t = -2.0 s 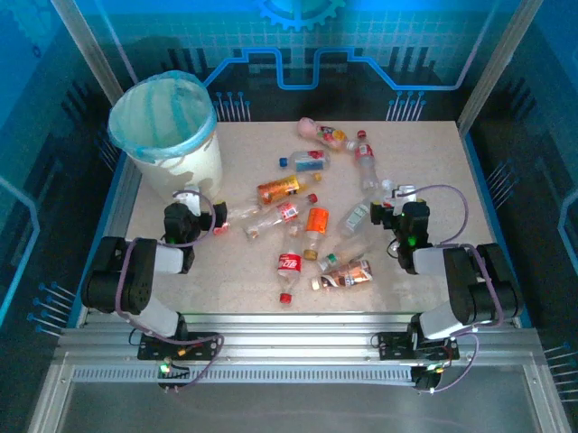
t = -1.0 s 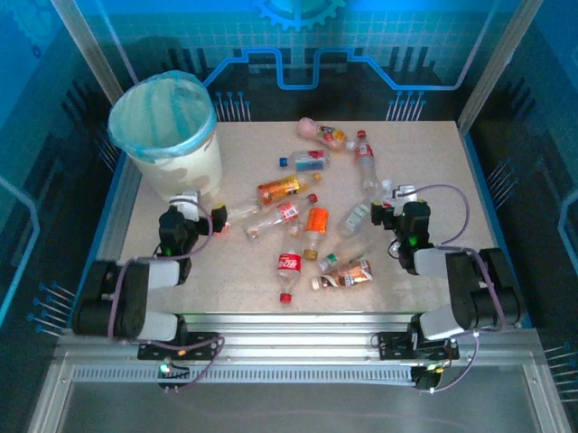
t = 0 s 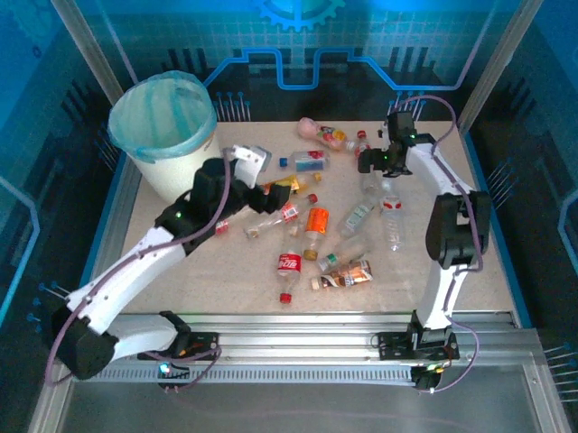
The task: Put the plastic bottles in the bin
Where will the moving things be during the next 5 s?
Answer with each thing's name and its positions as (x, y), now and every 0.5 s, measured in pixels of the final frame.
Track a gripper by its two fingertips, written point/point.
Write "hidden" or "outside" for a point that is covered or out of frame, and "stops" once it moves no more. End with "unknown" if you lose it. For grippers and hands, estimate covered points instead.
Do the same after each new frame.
clear cola bottle with red cap: (366, 163) (366, 163) (366, 163) (365, 163) (363, 163) (367, 151) (356, 146) (325, 158) (306, 175) (287, 191) (283, 199)
robot's left gripper: (260, 167)/(287, 183) (285, 155)/(311, 169) (285, 162)/(312, 174) (279, 156)/(307, 169) (278, 155)/(306, 167) (281, 148)/(310, 156) (286, 140)/(315, 145) (289, 140)/(312, 138) (277, 146)/(295, 145) (265, 159)/(273, 160) (253, 160)/(267, 161)
robot's right gripper: (365, 167)/(394, 168) (356, 173)/(382, 174) (356, 170)/(376, 171) (355, 169)/(374, 170) (354, 175)/(370, 175) (362, 161)/(377, 160) (352, 167)/(366, 166) (315, 184)/(325, 176) (297, 204)/(307, 193) (288, 216)/(297, 202) (285, 224)/(294, 210)

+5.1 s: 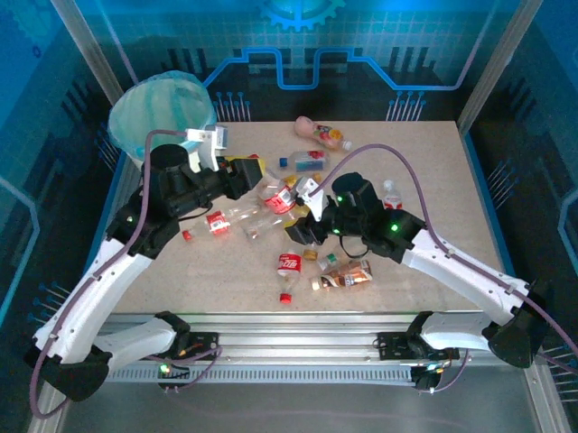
clear cola bottle with red cap: (282, 200) (281, 202) (259, 173) (217, 148) (174, 122) (174, 125) (183, 138) (184, 144) stops
robot's left gripper: (253, 160)/(264, 162) (257, 163)/(261, 164) (225, 134)/(233, 134) (143, 56)/(153, 52) (92, 69)/(100, 64) (153, 94)/(161, 92) (167, 109)/(175, 108) (168, 108)/(186, 106) (169, 97)/(189, 94) (206, 80)/(233, 85) (318, 135)/(338, 145)
robot's right gripper: (285, 225)/(294, 210) (285, 227)/(294, 212) (273, 202)/(297, 171) (222, 156)/(249, 134) (200, 175)/(224, 156) (205, 182)/(229, 164) (215, 186)/(239, 169) (221, 182)/(246, 166) (236, 175)/(262, 159) (327, 165)/(360, 159) (381, 208)/(414, 213)

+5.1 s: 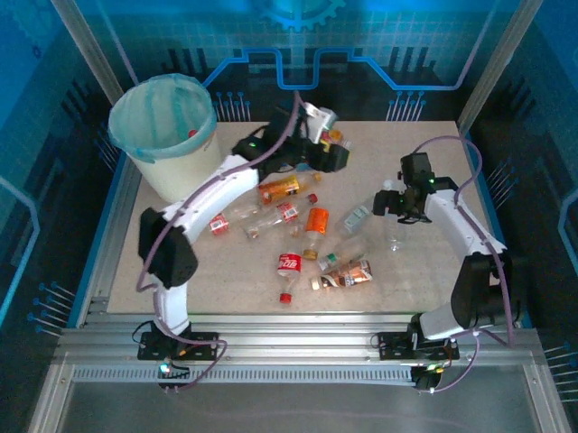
water bottle with white cap: (393, 216) (393, 216) (393, 211) (383, 176) (318, 146) (258, 151) (233, 162) (214, 153) (185, 124) (155, 96) (150, 124)
robot's left gripper: (328, 147)/(347, 156) (356, 165)/(374, 174) (354, 164)/(374, 172) (344, 131)/(365, 138) (269, 91)/(293, 96) (218, 116)/(241, 120) (199, 126)/(215, 128) (200, 129)/(210, 130) (178, 104)/(190, 103) (109, 57)/(121, 52) (114, 94)/(123, 88)
robot's right gripper: (381, 209)/(414, 214) (384, 223)/(407, 227) (385, 222)/(404, 225) (376, 193)/(397, 193) (318, 172)/(336, 162) (253, 178)/(265, 161) (235, 193)/(246, 174) (235, 198)/(247, 176) (233, 195)/(254, 163) (214, 174)/(237, 143) (211, 183)/(233, 156)

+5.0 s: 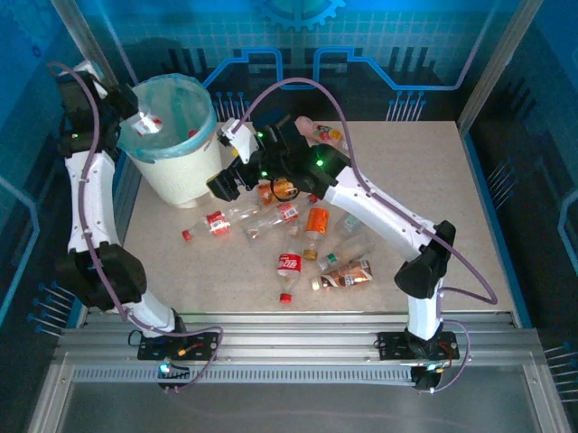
clear cola bottle with red cap: (188, 145) (191, 143) hidden hidden hidden hidden (195, 135) stops
water bottle with white cap: (150, 125) (167, 141) (175, 142) hidden hidden hidden (177, 148) stops
Coca-Cola bottle with red cap: (290, 262) (290, 262) (290, 262) (290, 262) (290, 262) (290, 262) (290, 262) (290, 262) (288, 261) (279, 260) (276, 259)
robot's left gripper: (117, 97)/(125, 92) (148, 117)/(157, 114) (161, 115)/(172, 113) (162, 119)/(179, 116) (161, 94)/(182, 92) (247, 167)/(266, 178) (252, 219)/(268, 250) (243, 259)/(249, 296) (244, 257)/(250, 294) (228, 236)/(245, 270) (219, 226)/(241, 256)
robot's right gripper: (211, 183)/(233, 156) (210, 188)/(232, 164) (213, 186)/(236, 163) (216, 186)/(239, 163) (234, 180)/(259, 160) (312, 212)/(336, 200) (315, 269)/(315, 235) (303, 257)/(287, 230) (300, 259)/(281, 236) (289, 262)/(271, 242) (286, 265)/(274, 250)

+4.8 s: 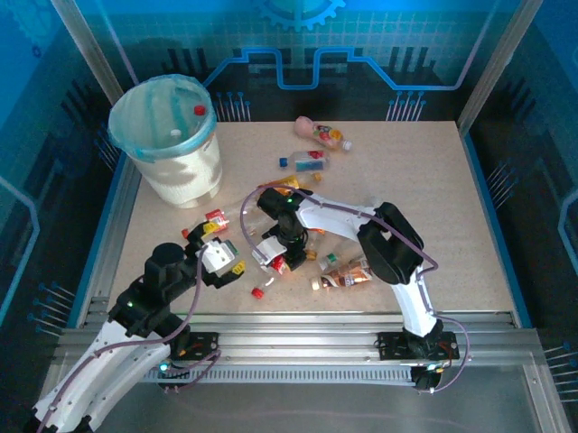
Coca-Cola bottle with red cap: (278, 260) (273, 257) (275, 228) (300, 227) (314, 218) (316, 209) (314, 203) (303, 191) (251, 145) (214, 141) (184, 149)
robot's left gripper: (220, 228)/(241, 258) (215, 220)/(238, 248) (196, 166)/(232, 189) (252, 144)/(274, 163) (278, 158)/(287, 175) (290, 166)/(296, 176) (294, 168)/(298, 173) (286, 159)/(292, 163) (232, 123)/(240, 124) (130, 75)/(141, 73) (127, 115)/(136, 112)
robot's right gripper: (289, 266)/(273, 248) (282, 261)/(271, 248) (279, 236)/(275, 216) (299, 240)/(303, 221) (306, 232)/(311, 216) (308, 223)/(314, 209) (305, 217)/(312, 204) (302, 219)/(318, 192) (304, 217)/(323, 190) (227, 184)/(249, 156) (197, 217)/(216, 187)

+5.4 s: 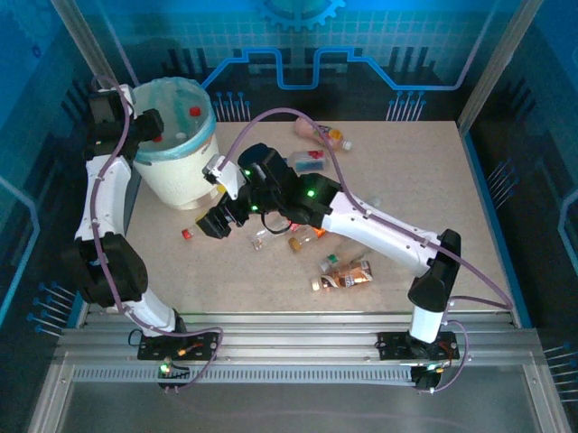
Coca-Cola bottle with red cap: (160, 155) (161, 145) stops
clear bottle with red label and dark red cap: (286, 225) (286, 225) (286, 225) (286, 225) (286, 225) (285, 224) (285, 216) (296, 203) (314, 204) (316, 220) (315, 223)
robot's left gripper: (132, 124)/(153, 118) (124, 115)/(146, 108) (154, 111)/(181, 112) (207, 190)/(228, 198) (206, 212)/(228, 219) (189, 209)/(214, 213) (187, 208)/(213, 212) (187, 197)/(217, 210) (258, 201)/(268, 233) (309, 213)/(312, 247) (315, 209)/(317, 242)
robot's right gripper: (200, 221)/(220, 192) (203, 220)/(224, 192) (240, 204)/(261, 183) (262, 246)/(259, 213) (270, 252)/(263, 224) (265, 254)/(255, 229) (261, 247)/(254, 230) (261, 214)/(261, 192) (300, 215)/(302, 190) (304, 232)/(300, 206) (299, 235)/(294, 209)

